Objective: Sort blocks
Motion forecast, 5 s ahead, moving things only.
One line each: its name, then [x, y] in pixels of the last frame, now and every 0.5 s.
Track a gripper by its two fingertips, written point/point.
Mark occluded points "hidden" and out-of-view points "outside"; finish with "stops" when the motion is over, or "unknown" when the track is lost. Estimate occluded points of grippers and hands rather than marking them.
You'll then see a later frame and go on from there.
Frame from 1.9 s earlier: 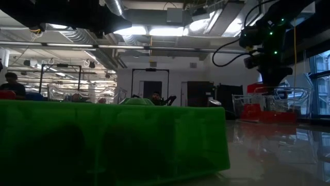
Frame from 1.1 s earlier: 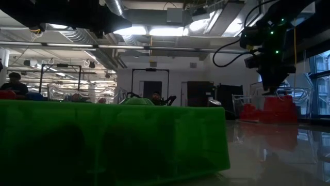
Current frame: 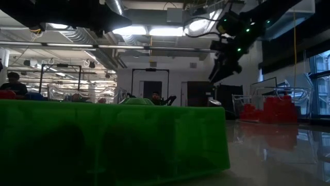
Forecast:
robot's right gripper: [211, 83]/[209, 80] [191, 94]/[191, 90] [174, 99]/[175, 95] [175, 110]/[175, 107] [173, 112]/[173, 109] [180, 116]/[179, 113] [183, 112]/[181, 109] [183, 116]/[181, 113] [183, 119]/[182, 117] [187, 114]/[185, 111] [197, 90]/[194, 88]

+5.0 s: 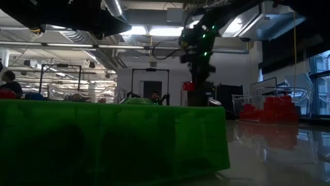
small red block: [190, 86] [208, 70] [244, 71] [263, 91] [266, 102] [265, 106] stops
robot's right gripper: [197, 90]/[194, 88] [217, 74]/[214, 72] [253, 75]/[250, 73] [270, 86]/[268, 83] [267, 87]/[264, 82] [205, 55]/[202, 53] [182, 25]/[177, 24] [148, 55]/[143, 53] [129, 95]/[128, 94] [128, 119]/[129, 115] [132, 122]/[132, 118]

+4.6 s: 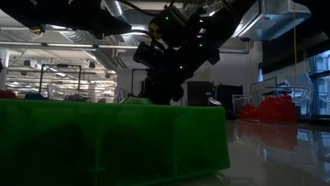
red stepped block: hidden hidden hidden [130, 102] [146, 85] [191, 63] [241, 67] [259, 89] [270, 105] stops
robot's right gripper: [128, 119]/[129, 115] [131, 121]/[131, 117] [133, 118]/[133, 117] [135, 115]/[135, 115] [151, 86]/[151, 86] [196, 65]/[196, 65] [246, 68]/[246, 67] [268, 80]/[268, 79] [268, 84]/[266, 78] [275, 62]/[266, 64] outside

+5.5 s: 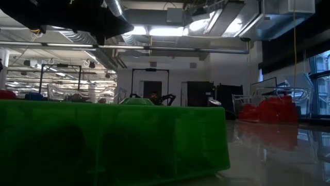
red block: hidden hidden hidden hidden hidden [281, 54] [267, 68] [263, 94] [262, 107] stops
robot's left gripper: [134, 28]/[134, 28] [134, 25]/[134, 25] [134, 25]/[134, 25] [134, 25]/[134, 25] [134, 25]/[134, 25] [134, 25]/[134, 25] [134, 24]/[134, 24] [134, 25]/[134, 25] [134, 24]/[134, 23] [163, 32]/[163, 31] [176, 64]/[176, 64]
robot's right gripper: outside outside outside outside outside [272, 62]/[267, 60] [265, 73]/[263, 71] [263, 86]/[263, 81] [245, 70]/[244, 64] [212, 56]/[213, 48] [209, 31]/[211, 22]

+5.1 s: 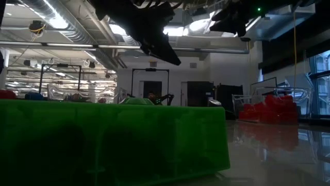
green block: hidden hidden hidden hidden hidden hidden [169, 101] [157, 77] [127, 64] [106, 71] hidden
robot's left gripper: [179, 63]/[179, 63] [176, 67]/[178, 67] [163, 100]/[169, 101] [169, 103]/[175, 104] [167, 113]/[172, 115] [169, 114]/[171, 115] [169, 111]/[170, 112] [162, 71]/[164, 71] [125, 55]/[127, 56] [101, 71]/[104, 72] [95, 74]/[100, 77]
robot's right gripper: [209, 30]/[211, 21] [209, 31]/[209, 22] [207, 35]/[207, 26] [206, 35]/[206, 26] [207, 36]/[206, 26] [206, 36]/[206, 26] [207, 36]/[207, 27] [207, 36]/[207, 27] stops

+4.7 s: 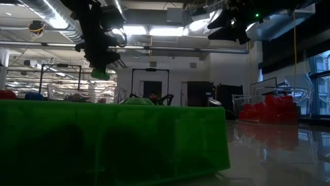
green block: hidden hidden hidden hidden hidden hidden hidden [86, 79] [111, 48] hidden hidden
robot's left gripper: [100, 72]/[103, 74] [102, 72]/[108, 73] [88, 74]/[86, 73] [77, 83]/[67, 84] [67, 106]/[54, 108] [66, 117]/[53, 121] [65, 116]/[57, 119] [96, 79]/[90, 81] [115, 48]/[116, 50] [102, 59]/[105, 62] [101, 62]/[105, 65]

